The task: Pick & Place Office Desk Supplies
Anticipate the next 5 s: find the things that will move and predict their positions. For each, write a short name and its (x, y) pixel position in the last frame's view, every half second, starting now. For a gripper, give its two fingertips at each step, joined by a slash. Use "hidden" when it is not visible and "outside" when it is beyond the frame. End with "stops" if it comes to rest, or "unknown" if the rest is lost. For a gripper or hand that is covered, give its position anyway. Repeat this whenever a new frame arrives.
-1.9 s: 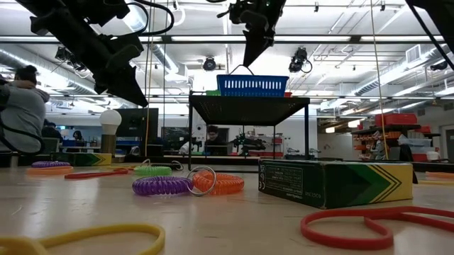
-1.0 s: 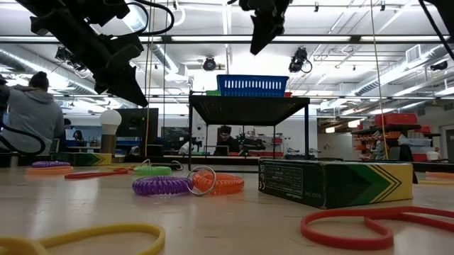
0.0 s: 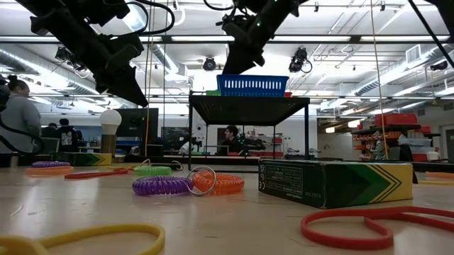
robot's left gripper: (147, 105)/(147, 105) (147, 105)/(147, 105) (147, 105)/(147, 105) (147, 105)/(147, 105) (147, 105)/(147, 105) (147, 105)/(147, 105) (147, 105)/(147, 105) (147, 105)/(147, 105) (147, 105)/(147, 105) (151, 101)/(151, 101) (156, 103)/(157, 102)
robot's right gripper: (224, 77)/(228, 79) (228, 86)/(230, 87) (229, 80)/(232, 80) (228, 73)/(232, 74) (227, 73)/(232, 75) (228, 88)/(231, 89) (229, 88)/(230, 88) (237, 74)/(237, 74) (242, 79)/(246, 80) (250, 61)/(253, 63) (256, 45)/(256, 46)

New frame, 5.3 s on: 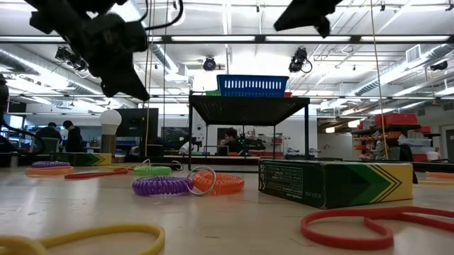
orange rubber band: (50, 171) (50, 171) (49, 170) (49, 161) (89, 113) (138, 53) (182, 40) hidden hidden hidden hidden
robot's left gripper: (148, 99)/(148, 99) (85, 143)/(87, 141) (64, 170)/(73, 167) (59, 154)/(60, 154) (92, 102)/(92, 102) (144, 26)/(144, 26) (172, 32)/(172, 32) (209, 28)/(209, 28) (236, 50)/(236, 50) (236, 63)/(236, 63) (237, 77)/(239, 75)
robot's right gripper: (276, 29)/(276, 29) (305, 50)/(306, 50) (309, 61)/(309, 61) (307, 62)/(307, 63) (306, 65)/(306, 65) (301, 81)/(302, 81) (289, 82)/(289, 82) (285, 76)/(285, 76) (286, 75)/(287, 75) (284, 70)/(284, 70) (286, 67)/(286, 67)

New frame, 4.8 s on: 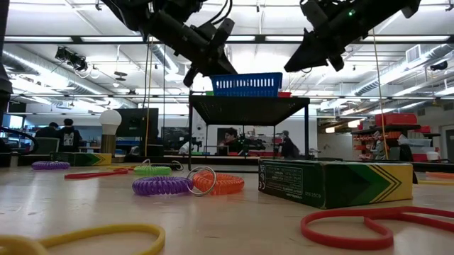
robot's left gripper: (238, 76)/(238, 75) (237, 71)/(243, 65) (234, 61)/(240, 56) (221, 48)/(221, 48) (200, 50)/(200, 50) (199, 52)/(200, 51) (199, 52)/(200, 52) (195, 66)/(195, 66) stops
robot's right gripper: (285, 69)/(285, 69) (288, 64)/(288, 65) (288, 64)/(288, 65) (285, 54)/(285, 55) (278, 70)/(278, 70) (278, 82)/(278, 83) (289, 78)/(290, 79) (320, 73)/(320, 74) (390, 108)/(390, 108) (445, 110)/(444, 111) (427, 87)/(426, 88)

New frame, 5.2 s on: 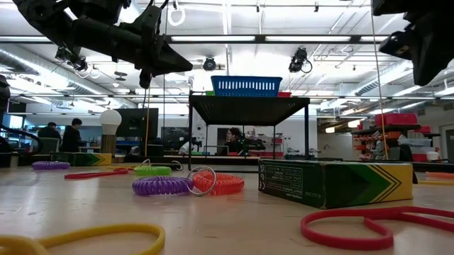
yellow rubber band: (436, 183) (436, 183) (436, 183) (436, 183) (436, 183) (436, 180) (394, 99) hidden hidden hidden hidden
robot's right gripper: (421, 86)/(420, 86) (440, 87)/(436, 89) outside/(452, 113) outside/(434, 145) (423, 180)/(412, 179) (426, 182)/(425, 182) (391, 90)/(391, 90) outside (243, 27)/(243, 27) (243, 68)/(244, 68) (269, 38)/(273, 44)

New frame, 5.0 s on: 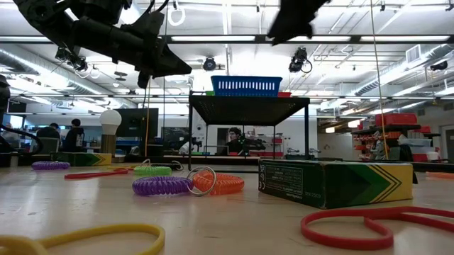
yellow and green crayon box: (335, 183) (335, 183) (335, 183) (335, 183) (337, 183) (350, 186) (377, 150) (321, 109) (275, 108) (272, 124) (270, 140)
robot's left gripper: (191, 70)/(192, 69) (190, 74)/(190, 74) (174, 86)/(174, 85) (177, 81)/(177, 81) (178, 68)/(178, 68) (177, 67)/(177, 67) (176, 67)/(176, 66) (182, 62)/(182, 54) (179, 61)/(178, 51) (175, 58)/(175, 46) (175, 58)/(175, 46)
robot's right gripper: (269, 38)/(273, 44) (359, 45)/(358, 49) (384, 108)/(370, 124) (373, 130)/(355, 151) (363, 156)/(342, 177) (372, 156)/(366, 165) (409, 127)/(408, 129) (312, 27)/(312, 29) (282, 71)/(283, 72) (284, 98)/(285, 99) (279, 92)/(287, 102)

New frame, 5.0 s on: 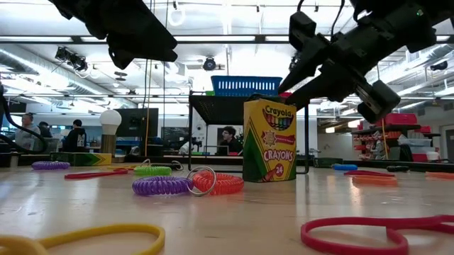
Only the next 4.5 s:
yellow and green crayon box: (270, 140) (270, 140) (270, 140) (270, 140) (270, 140) (270, 140) (265, 97) (260, 55) (234, 1) (219, 37)
robot's left gripper: (175, 58)/(175, 46) (196, 46)/(199, 30) (241, 48)/(246, 41) (267, 72)/(290, 55) (261, 92)/(289, 77) (260, 113)/(285, 103) (253, 122)/(269, 117) (251, 79)/(257, 74) outside (213, 43)/(213, 42)
robot's right gripper: (279, 92)/(287, 102) (298, 30)/(305, 54) (370, 83)/(370, 84) (394, 101)/(394, 101) (394, 102)/(394, 102) (394, 102)/(394, 102) (392, 102)/(392, 102) (393, 102)/(392, 102) (391, 102)/(391, 102) (370, 99)/(371, 99)

